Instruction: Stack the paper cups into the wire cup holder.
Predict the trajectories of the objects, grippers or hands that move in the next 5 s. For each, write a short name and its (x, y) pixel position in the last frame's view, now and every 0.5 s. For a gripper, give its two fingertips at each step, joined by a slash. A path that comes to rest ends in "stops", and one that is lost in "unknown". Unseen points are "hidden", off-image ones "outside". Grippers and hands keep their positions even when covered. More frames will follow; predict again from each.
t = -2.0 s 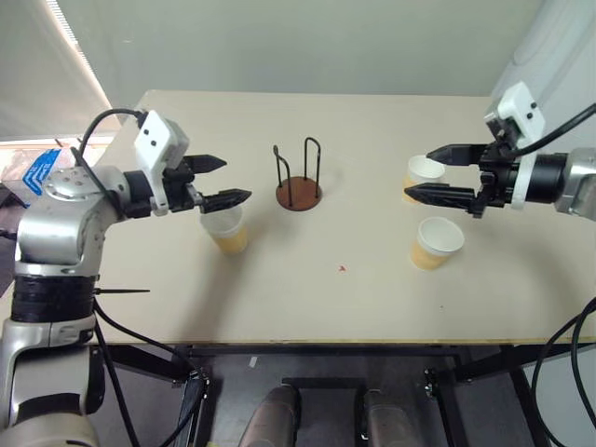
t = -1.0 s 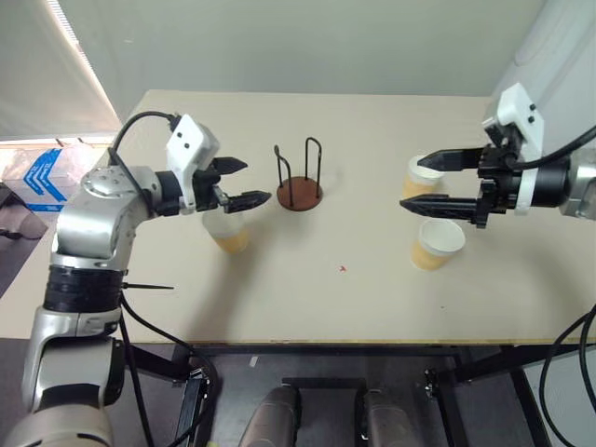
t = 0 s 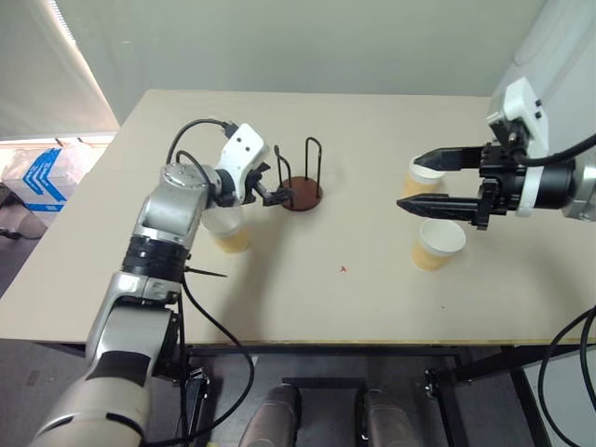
wire cup holder with wooden base: (299, 180) (299, 180) (299, 180) (304, 181) (337, 203) (364, 251) stops
left gripper: (271, 167)/(295, 193) (280, 168)/(303, 191) (288, 168)/(310, 190) (302, 176)/(306, 180) (331, 197)/(334, 202) (360, 247)/(364, 251) (337, 236)/(341, 257) (314, 214)/(322, 250) (289, 184)/(302, 222) (287, 171)/(302, 213) (282, 170)/(299, 211)
right gripper: (413, 162)/(396, 202) (413, 163)/(396, 203) (414, 165)/(397, 205) (415, 167)/(398, 207) (444, 174)/(426, 218) (466, 192)/(450, 239) (448, 176)/(432, 225) (428, 148)/(414, 196) (425, 143)/(412, 185) (425, 166)/(421, 199) (415, 169)/(415, 200)

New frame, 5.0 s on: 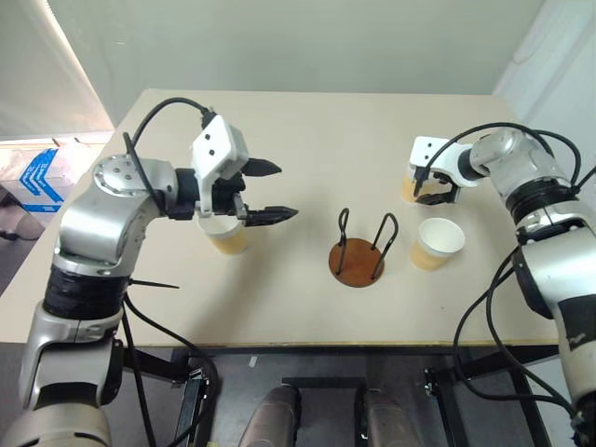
yellow and white paper cup: (424, 179) (424, 181) (424, 180) (403, 169) (370, 204) (356, 243) stops
left gripper: (282, 170)/(299, 211) (279, 174)/(295, 216) (277, 181)/(290, 222) (279, 192)/(285, 237) (284, 198)/(287, 244) (277, 197)/(280, 243) (248, 190)/(251, 237) (230, 199)/(237, 243) (208, 198)/(211, 240) (219, 222)/(214, 253) (220, 238)/(225, 248)
right gripper: (415, 169)/(415, 200) (422, 178)/(421, 188) (427, 184)/(424, 193) (413, 175)/(409, 187) (383, 205)/(384, 217) (378, 204)/(386, 227) (375, 168)/(376, 214) (380, 185)/(384, 234) (382, 194)/(384, 242) (384, 198)/(386, 249) (386, 200)/(388, 250)

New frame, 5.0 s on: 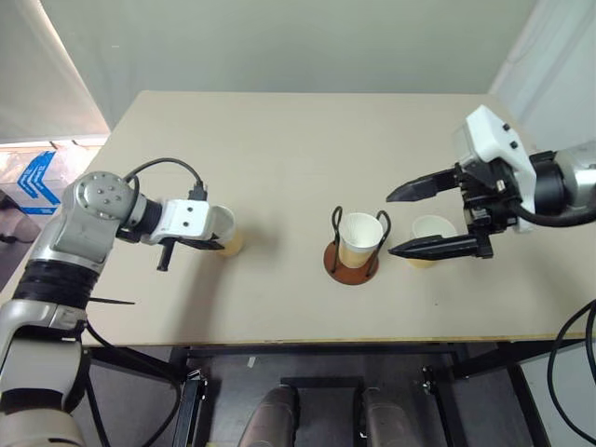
yellow and white paper cup: (359, 241) (359, 241) (364, 242) (367, 243) (369, 244) (372, 246) (372, 246) (371, 245) (364, 244) stops
yellow and white paper cup: (219, 231) (268, 186) (327, 187) (353, 198) (363, 216) (373, 234) (375, 237) (373, 237) (366, 237) stops
yellow and white paper cup: (437, 243) (437, 243) (437, 243) (439, 244) (443, 245) (446, 247) (447, 247) (445, 246) (438, 243) (441, 233) (423, 208)
left gripper: (220, 238)/(225, 248) (261, 190)/(273, 207) (316, 186)/(326, 208) (348, 191)/(350, 216) (370, 204)/(359, 229) (392, 217)/(367, 242) (381, 168)/(358, 215) (294, 180)/(290, 221) (281, 186)/(281, 228) (276, 188)/(276, 231) (274, 196)/(271, 240)
right gripper: (386, 200)/(388, 250) (411, 178)/(408, 229) (423, 177)/(416, 234) (431, 179)/(421, 235) (438, 179)/(424, 236) (445, 180)/(428, 236) (461, 196)/(438, 239) (461, 218)/(446, 259) (439, 231)/(433, 265) (441, 235)/(435, 251) (431, 215)/(419, 231)

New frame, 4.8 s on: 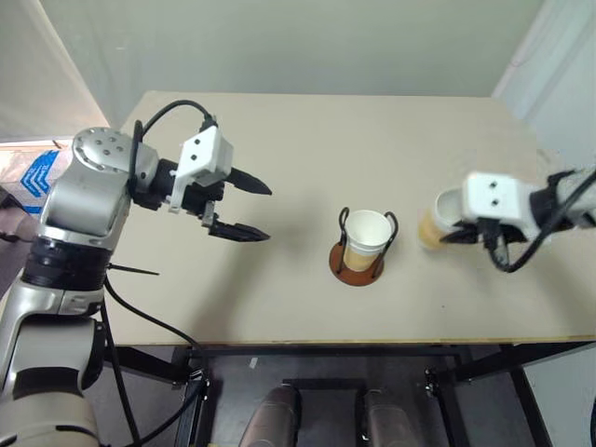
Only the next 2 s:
yellow and white paper cup: (445, 219) (389, 191) (377, 210) (370, 225) (367, 233)
left gripper: (272, 194)/(270, 237) (277, 198)/(273, 243) (276, 200)/(272, 244) (270, 190)/(272, 232) (254, 174)/(268, 210)
right gripper: (453, 225)/(440, 239) (399, 199)/(388, 219) (384, 219)/(377, 236) (401, 180)/(392, 204) (439, 156)/(423, 181)

